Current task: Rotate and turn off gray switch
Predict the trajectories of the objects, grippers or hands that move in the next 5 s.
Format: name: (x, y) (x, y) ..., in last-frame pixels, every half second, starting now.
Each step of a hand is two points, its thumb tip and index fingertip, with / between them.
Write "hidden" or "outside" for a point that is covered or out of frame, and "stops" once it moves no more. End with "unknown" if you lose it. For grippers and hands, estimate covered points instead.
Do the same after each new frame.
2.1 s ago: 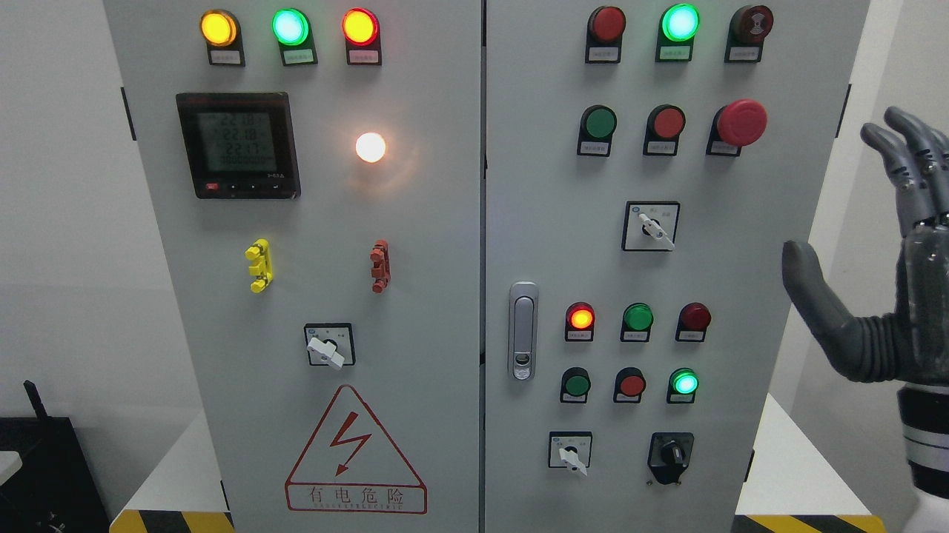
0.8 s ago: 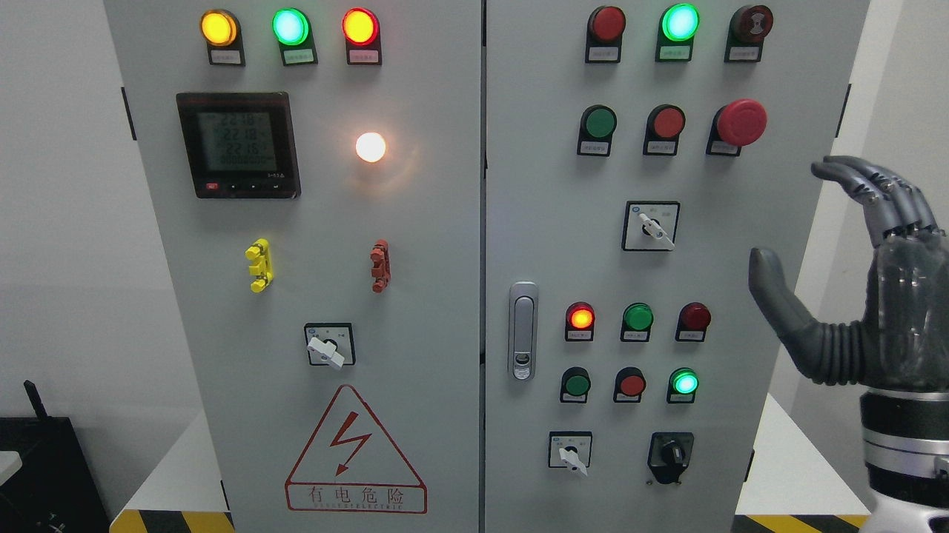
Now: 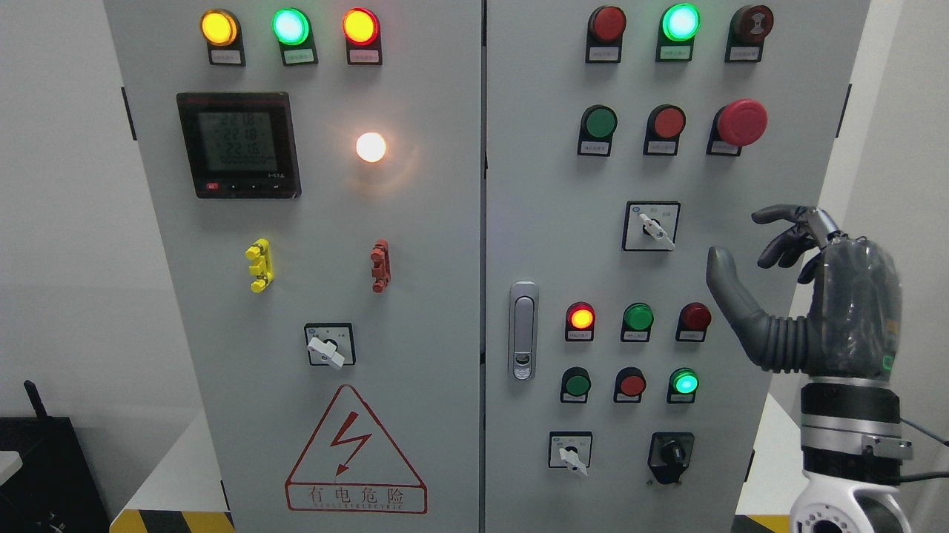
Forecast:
gray five-fingered robot hand: (716, 249)/(753, 216) (684, 253)/(722, 231) (655, 250)/(692, 238) (646, 245)/(682, 238) (640, 242)/(676, 237) (636, 240)/(672, 237) (633, 240)/(669, 237) stops

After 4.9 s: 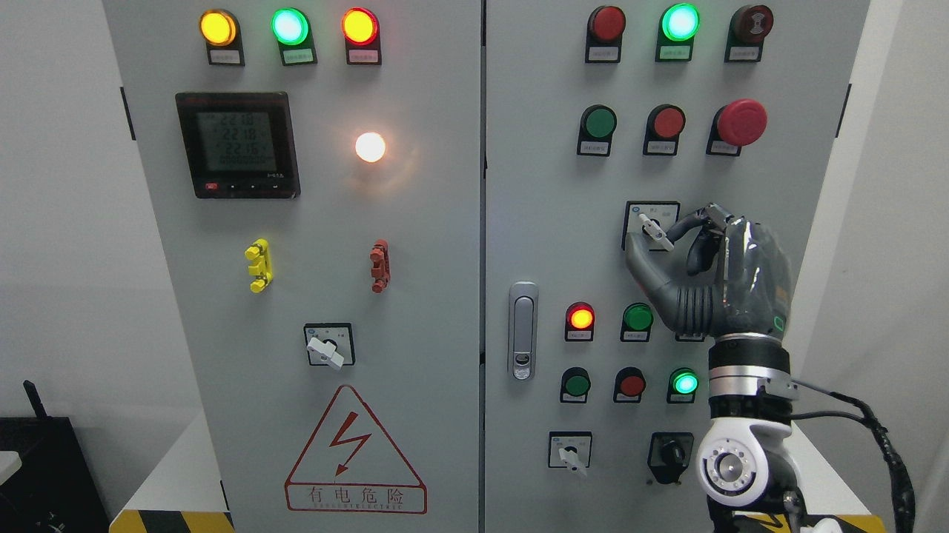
gray five-fingered robot hand: (632, 234)/(666, 237) (635, 230)/(666, 237) (638, 227)/(666, 237) (635, 227)/(665, 237) (633, 225)/(663, 237) (634, 223)/(661, 237) (641, 219)/(662, 238) (646, 215)/(664, 243) (643, 217)/(664, 241) stops

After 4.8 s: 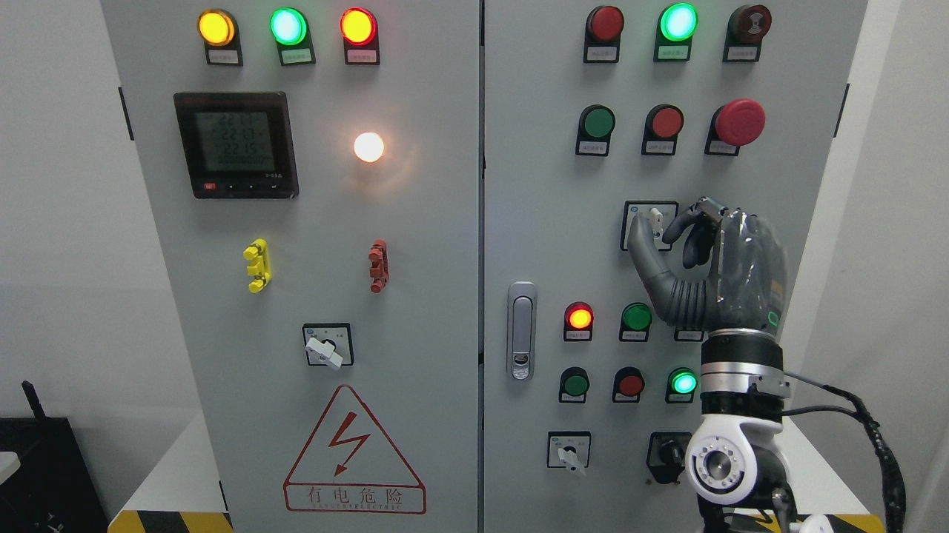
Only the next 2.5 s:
gray five-fingered robot hand: (639, 219)/(664, 238) (644, 223)/(672, 243) (651, 243)/(680, 249) (663, 316)/(692, 257) (670, 340)/(711, 259) (678, 364)/(731, 261)

